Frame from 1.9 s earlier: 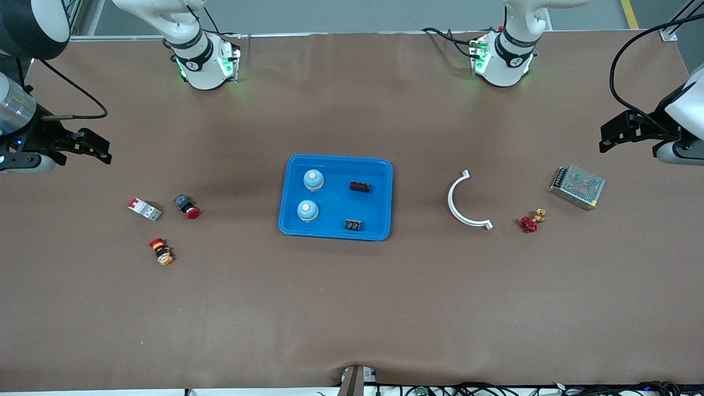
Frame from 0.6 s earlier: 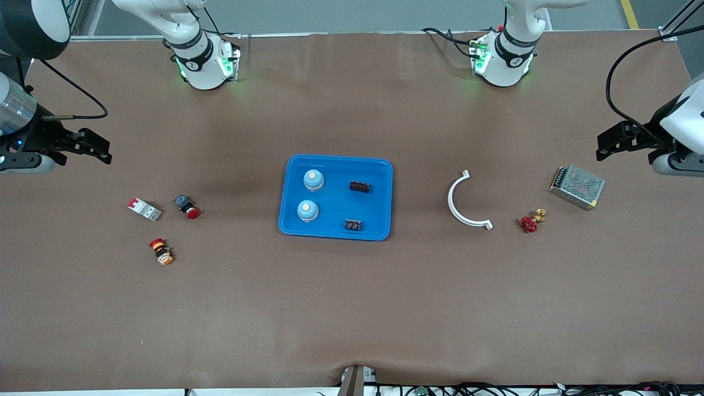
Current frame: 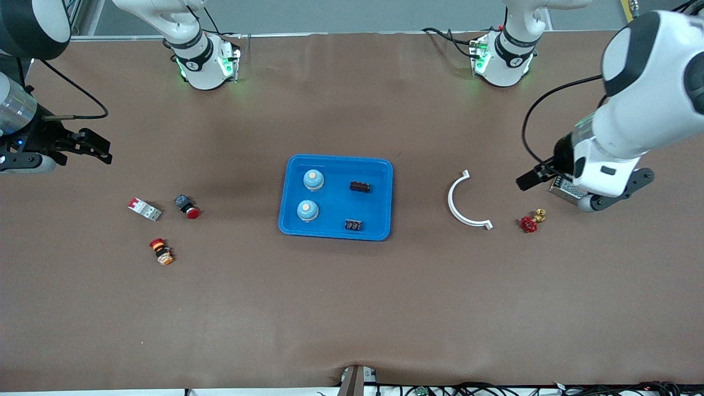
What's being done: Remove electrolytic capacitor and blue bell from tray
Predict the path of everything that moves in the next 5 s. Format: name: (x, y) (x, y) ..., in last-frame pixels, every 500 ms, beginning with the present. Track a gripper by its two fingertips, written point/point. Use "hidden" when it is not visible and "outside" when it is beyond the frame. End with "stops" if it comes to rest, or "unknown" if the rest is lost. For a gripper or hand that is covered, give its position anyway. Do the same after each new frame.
robot's left gripper: (519, 186)/(552, 167) (486, 202)/(507, 175) (450, 209)/(462, 179) (409, 211)/(414, 180) (381, 224)/(383, 195) (367, 227)/(370, 199) (356, 231)/(361, 204) (352, 231)/(358, 205) (352, 227)/(356, 209) (353, 222)/(356, 213) (367, 204)/(375, 196)
robot's right gripper: (68, 162)/(109, 160) (76, 163)/(118, 160) (71, 163)/(115, 160) (105, 160)/(147, 153) (173, 150)/(211, 149) (219, 160)/(254, 162) (239, 168)/(270, 172) (259, 168)/(289, 173) (283, 173)/(310, 177) (291, 171)/(318, 175) (294, 171)/(321, 174)

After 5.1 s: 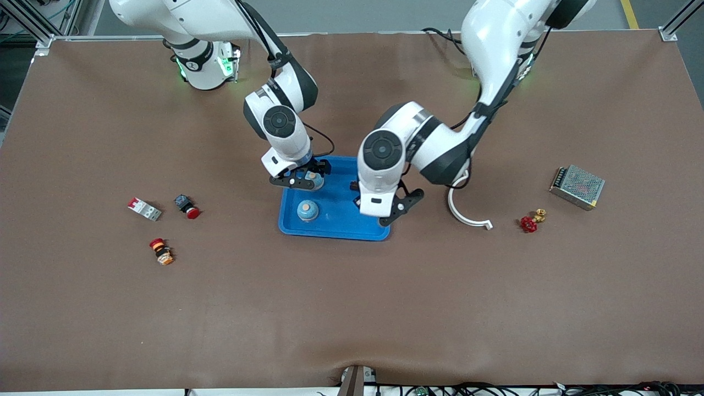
blue bell: (313, 179) (313, 179) (313, 179) (313, 179) (313, 179) (313, 179) (313, 179) (313, 179) (313, 178) (280, 178) (233, 179)
robot's left gripper: (371, 201)/(380, 194) (420, 175)/(431, 173) (455, 174)/(467, 175) (472, 188)/(482, 191) (482, 201)/(492, 202) (474, 209)/(483, 206) (471, 207)/(479, 203) (471, 202)/(479, 198) (469, 195)/(484, 189) (477, 189)/(501, 176) (457, 195)/(477, 177)
robot's right gripper: (294, 171)/(322, 174) (297, 171)/(324, 174) (298, 171)/(324, 174) (301, 173)/(327, 176) (301, 173)/(328, 176) (300, 175)/(327, 178) (300, 175)/(327, 178) (305, 177)/(324, 179) (305, 177)/(323, 179) (279, 171)/(300, 170) (218, 178)/(238, 171)

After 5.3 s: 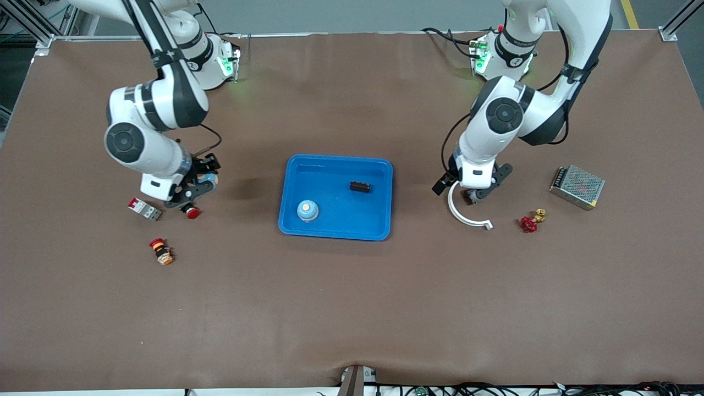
blue bell: (207, 179) (180, 180) (162, 179) stops
robot's left gripper: (439, 192)/(459, 173) (392, 193)/(409, 173) (378, 199)/(392, 178) (363, 205)/(373, 183) (357, 206)/(365, 183) (353, 201)/(360, 179) (356, 195)/(358, 187) (365, 197)/(371, 189) (402, 182)/(412, 177) (414, 185)/(424, 181) (424, 196)/(433, 193)
robot's right gripper: (195, 180)/(215, 171) (155, 185)/(172, 174) (156, 183)/(172, 171) (148, 183)/(164, 172) (153, 186)/(168, 174) (143, 186)/(166, 170) (141, 175)/(166, 161) (166, 172)/(200, 165) (209, 181)/(241, 182) (255, 194)/(285, 197) (273, 202)/(302, 206)

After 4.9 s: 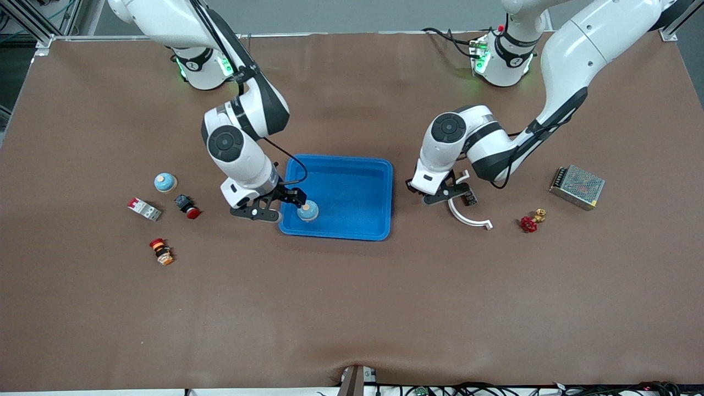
blue bell: (308, 210) (308, 210) (308, 210) (308, 210) (308, 210) (308, 210) (291, 213) (242, 222) (161, 239) (129, 246) (133, 246)
robot's left gripper: (420, 192)/(430, 189) (428, 203)/(437, 200) (422, 210)/(432, 207) (415, 211)/(433, 204) (411, 212)/(437, 202) (417, 213)/(442, 201) (453, 211)/(481, 197) (527, 217)/(557, 206) (565, 215)/(596, 207) (576, 218)/(607, 211) (586, 215)/(620, 208)
robot's right gripper: (270, 201)/(299, 205) (279, 207)/(307, 211) (291, 207)/(319, 209) (293, 209)/(320, 211) (295, 209)/(322, 211) (299, 210)/(318, 212) (297, 209)/(317, 210) (233, 221)/(255, 216) (147, 243)/(168, 230) (119, 255)/(135, 238) (123, 254)/(136, 236)

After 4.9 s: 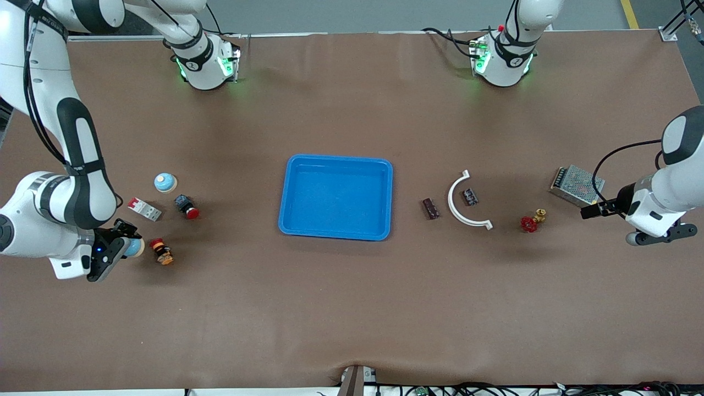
robot's left gripper: (585, 215)/(618, 208) (587, 220)/(624, 211) (583, 216)/(621, 205) (625, 181)/(669, 174) (621, 138)/(671, 132) (614, 114)/(658, 114) (626, 140)/(676, 140) (618, 151)/(670, 154) (604, 155)/(654, 161) stops
robot's right gripper: (124, 255)/(137, 237) (125, 251)/(136, 233) (129, 248)/(140, 231) (124, 253)/(140, 228) (121, 244)/(142, 220) (129, 189)/(162, 171) (102, 144)/(144, 133) (55, 135)/(97, 130) (49, 133)/(91, 135) stops

